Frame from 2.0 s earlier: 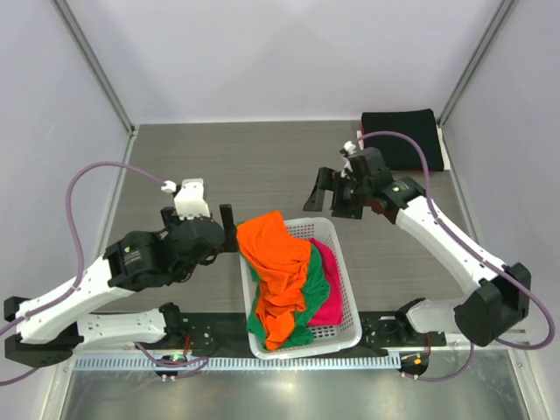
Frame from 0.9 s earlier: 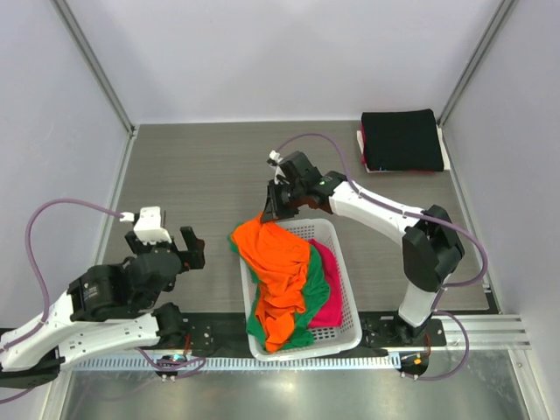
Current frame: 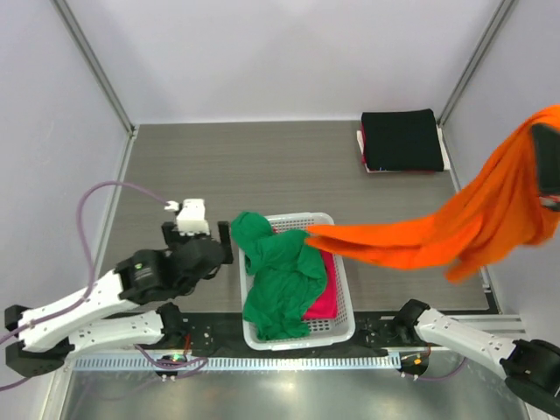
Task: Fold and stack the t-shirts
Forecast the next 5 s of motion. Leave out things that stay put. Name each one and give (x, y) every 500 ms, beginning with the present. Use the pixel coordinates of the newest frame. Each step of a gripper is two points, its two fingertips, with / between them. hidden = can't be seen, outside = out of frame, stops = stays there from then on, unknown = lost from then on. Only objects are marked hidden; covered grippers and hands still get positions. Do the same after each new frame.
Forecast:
orange t-shirt: (468, 216) (415, 243) (390, 246) (381, 250) (351, 228) (305, 182) (292, 195) (308, 255) (308, 255) (303, 253) (276, 239)
white plastic laundry basket: (296, 281) (296, 278) (241, 232) (184, 173) (169, 141) (166, 136) stops
green t-shirt: (280, 276) (283, 276) (231, 235) (179, 178) (169, 145) (165, 141) (161, 142) stops
pink t-shirt: (312, 277) (312, 275) (253, 227) (192, 164) (175, 131) (172, 126) stops
robot's left gripper: (194, 239)/(229, 238) (237, 241)/(255, 241) (185, 214)/(188, 212) (137, 202)/(137, 198) (142, 181)/(137, 154) (123, 176)/(124, 143) (126, 202)/(139, 170) (170, 250)/(191, 228) (204, 259)/(222, 248) (224, 250)/(224, 250) (209, 156)/(210, 156)
robot's right gripper: (521, 116)/(522, 116) (406, 179)/(407, 179) (393, 190)/(393, 190) (363, 195)/(364, 195) (332, 193)/(333, 193) (263, 76)/(264, 76) (376, 168)/(408, 182) (314, 252)/(343, 259) (288, 278)/(317, 280) (298, 265)/(326, 269) (318, 259)/(347, 265)

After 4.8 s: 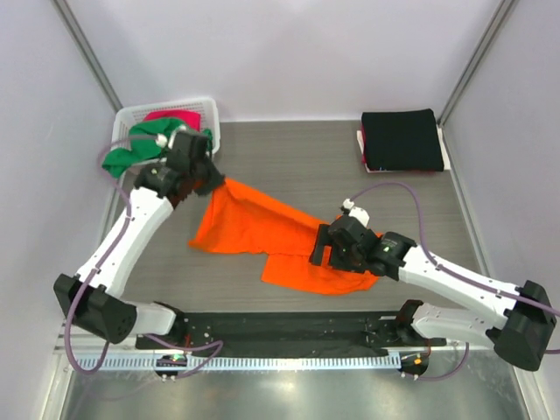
orange t-shirt: (280, 240) (271, 237) (270, 236) (270, 236) (273, 234) (279, 228) (300, 228) stops
robot's left gripper: (222, 182)/(222, 182) (201, 185)/(223, 169) (170, 230)/(192, 212) (160, 248)/(179, 228) (179, 249)/(182, 244) (160, 173)/(160, 173) (174, 246)/(191, 226) (216, 233)/(229, 224) (260, 219)/(271, 215) (260, 228)/(271, 225) (267, 228)/(273, 226)
robot's right gripper: (311, 259)/(340, 264) (319, 262)/(348, 267) (277, 269)/(306, 267) (241, 279)/(262, 272) (273, 278)/(273, 278) (349, 214)/(349, 214) (382, 234)/(382, 234) (365, 246)/(365, 246) stops

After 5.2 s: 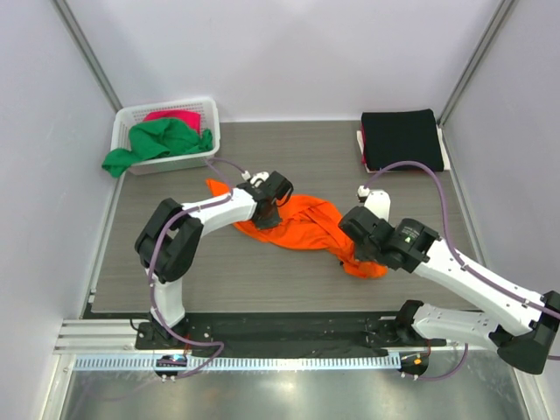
orange t-shirt: (302, 228) (306, 224) (328, 202) (315, 244) (304, 261) (281, 261) (280, 259) (285, 242) (291, 222) stops
robot's left gripper: (269, 226)/(271, 226) (258, 192)/(258, 192) (165, 157)/(165, 157) (111, 166)/(111, 166) (195, 164)/(196, 164) (173, 194)/(200, 182) (181, 241)/(205, 227) (194, 227)/(215, 215) (199, 209)/(219, 196) (173, 254)/(196, 234) (186, 290)/(199, 273)
robot's right gripper: (361, 249)/(362, 249) (370, 218)/(371, 218) (497, 177)/(497, 177) outside (359, 124)/(360, 124) (330, 171)/(362, 169) (317, 220)/(345, 223) (326, 191)/(352, 196) (326, 171)/(351, 177) (330, 184)/(360, 190) (360, 247)/(389, 261)

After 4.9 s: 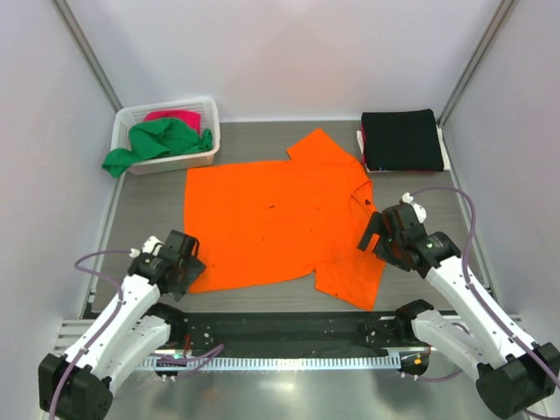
orange t-shirt: (291, 222) (291, 222) (291, 222) (290, 221) (287, 215) (284, 205) (286, 199) stops
robot's left gripper: (185, 290)/(199, 272) (190, 288)/(194, 283) (195, 278)/(195, 278) (196, 276)/(196, 276) (191, 262)/(191, 262) (190, 239)/(190, 239) (188, 218)/(188, 218) (185, 219)/(187, 216) (166, 224)/(187, 202) (181, 257)/(197, 236) (191, 236)/(192, 234)
robot's right gripper: (360, 246)/(389, 259) (361, 253)/(389, 269) (342, 287)/(369, 297) (354, 294)/(362, 298) (355, 279)/(355, 280) (361, 226)/(361, 226) (358, 197)/(358, 197) (351, 178)/(352, 178) (354, 189)/(384, 196) (365, 229)/(385, 240) (372, 226)/(376, 229)

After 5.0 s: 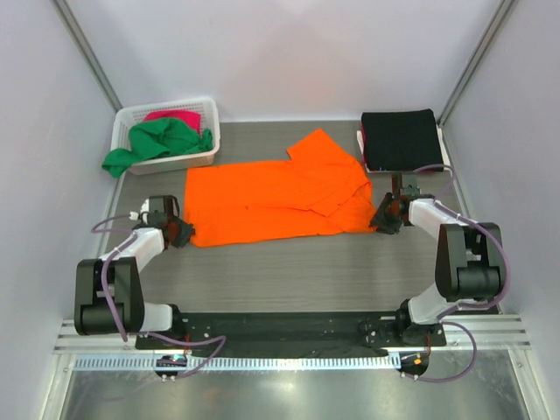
orange t-shirt: (286, 198) (286, 181) (282, 236) (282, 239) stops
robot's left gripper: (190, 236)/(192, 233) (173, 196)/(173, 196) (177, 266)/(177, 266) (160, 281)/(172, 249) (149, 245)/(174, 223) (147, 244)/(172, 222) (147, 244)/(172, 222) (155, 232)/(175, 215) (171, 213)/(181, 203) (178, 204)/(182, 201) (177, 200)/(177, 200)
robot's right gripper: (371, 226)/(377, 230) (387, 185)/(388, 186) (382, 260)/(382, 261) (373, 247)/(395, 270) (335, 162)/(356, 169) (315, 157)/(332, 160) (312, 163)/(318, 163) (317, 167)/(317, 167) (322, 157)/(322, 157) (324, 171)/(324, 171) (330, 173)/(330, 173)

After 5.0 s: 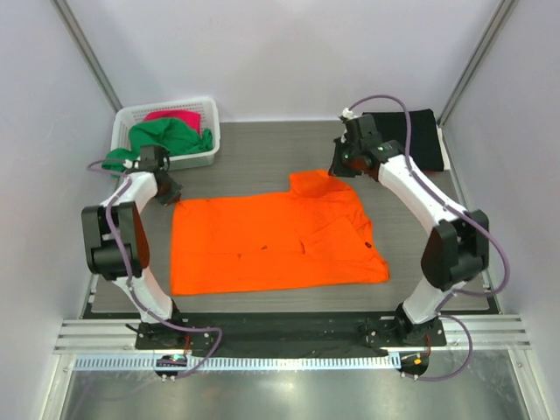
orange t-shirt: (280, 240) (277, 251) (276, 256) (276, 258) (276, 259) (273, 246) (276, 222) (292, 216) stops
robot's left gripper: (177, 200)/(177, 200) (167, 211)/(167, 211) (166, 227)/(166, 227) (150, 262)/(164, 235) (176, 245)/(194, 228) (201, 261)/(218, 251) (248, 274)/(264, 262) (286, 270)/(305, 258) (269, 248)/(293, 237) (233, 280)/(255, 269) (237, 297)/(257, 287)
robot's right gripper: (330, 173)/(330, 173) (349, 212)/(349, 212) (362, 240)/(362, 240) (367, 253)/(384, 270) (343, 248)/(363, 265) (334, 215)/(352, 232) (297, 145)/(312, 157) (290, 135)/(304, 146) (298, 125)/(316, 137) (309, 248)/(331, 254) (317, 296)/(336, 301)

